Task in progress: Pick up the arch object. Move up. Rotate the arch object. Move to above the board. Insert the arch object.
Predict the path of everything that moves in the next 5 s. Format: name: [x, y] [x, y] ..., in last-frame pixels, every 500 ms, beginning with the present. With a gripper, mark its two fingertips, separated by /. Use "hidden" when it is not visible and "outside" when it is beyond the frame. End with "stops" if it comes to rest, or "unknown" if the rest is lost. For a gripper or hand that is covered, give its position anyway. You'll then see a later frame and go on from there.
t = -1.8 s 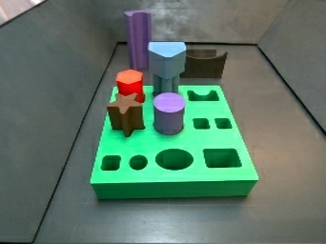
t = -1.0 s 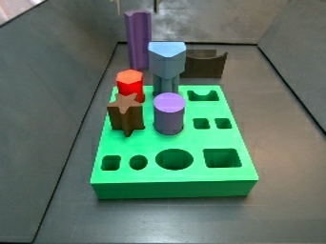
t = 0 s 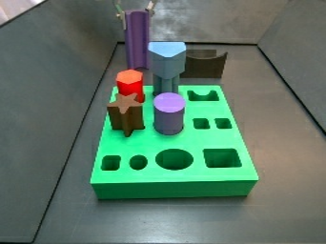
purple arch block: [137, 39] [138, 36] [139, 29] [141, 16] [143, 5] [142, 7] stops
gripper: [145, 26]/[132, 28] [145, 22]/[132, 24] [145, 13]/[132, 15] outside outside outside outside outside outside outside outside

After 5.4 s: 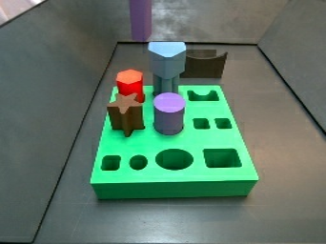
purple arch block: [141, 8] [141, 8] [141, 8] [141, 8] [140, 14] [140, 22] [141, 40] [142, 45] stops
gripper: outside outside outside outside outside [134, 5]/[150, 6] [136, 32]/[151, 32] [137, 32]/[151, 33] [137, 32]/[151, 33] [127, 19]/[161, 19] [124, 2]/[160, 1]

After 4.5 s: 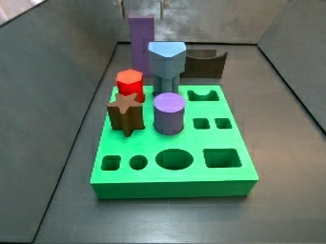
gripper: [127, 19]/[161, 19] [124, 2]/[160, 1] [125, 3]/outside [128, 4]/outside [132, 5]/outside [138, 6]/outside [145, 5]/outside [151, 5]/outside [156, 3]/outside [159, 2]/outside [159, 1]/[124, 1]

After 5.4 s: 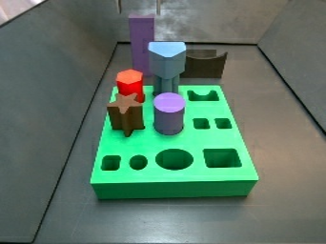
purple arch block: [142, 45] [142, 45] [137, 30] [133, 14] [130, 1] [133, 1] [142, 2] [152, 2] [159, 3] [174, 3] [191, 3]
gripper: [158, 15]/[124, 15] [152, 35]/[133, 35] [145, 16]/[130, 16] outside outside outside outside outside outside outside outside

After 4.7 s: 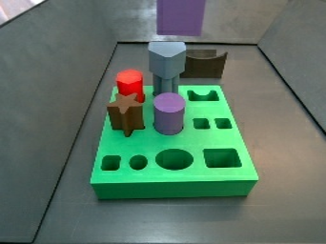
purple arch block: [181, 3] [197, 4] [212, 6] [221, 17] [220, 43] [214, 54] [211, 57] [211, 57] [212, 57] [205, 66] [201, 75]
green board with shaped holes: [172, 139] [172, 139] [172, 139] [172, 139] [172, 139] [172, 139] [172, 139] [172, 139] [172, 139] [166, 142] [163, 143]
red hexagonal peg: [130, 89] [130, 89] [130, 89] [130, 89] [130, 89] [130, 89] [130, 89] [130, 89] [130, 89] [126, 90] [124, 91]
brown star peg: [126, 115] [126, 115] [126, 115] [126, 115] [126, 115] [126, 115] [126, 115] [126, 115] [126, 115] [120, 117] [117, 118]
purple cylinder peg: [169, 114] [169, 114] [169, 114] [169, 114] [169, 114] [169, 114] [169, 114] [169, 114] [169, 114] [163, 116] [161, 117]
blue three-prong peg: [167, 69] [167, 69] [167, 69] [167, 69] [167, 69] [167, 69] [167, 69] [167, 69] [167, 69] [161, 71] [158, 72]
gripper: outside outside outside outside [239, 32]/[216, 32] [227, 42]/[205, 41] [224, 46]/[203, 46] [221, 46]/[199, 46] [224, 45]/[202, 45] [218, 53]/[197, 53] [213, 66]/[192, 66]

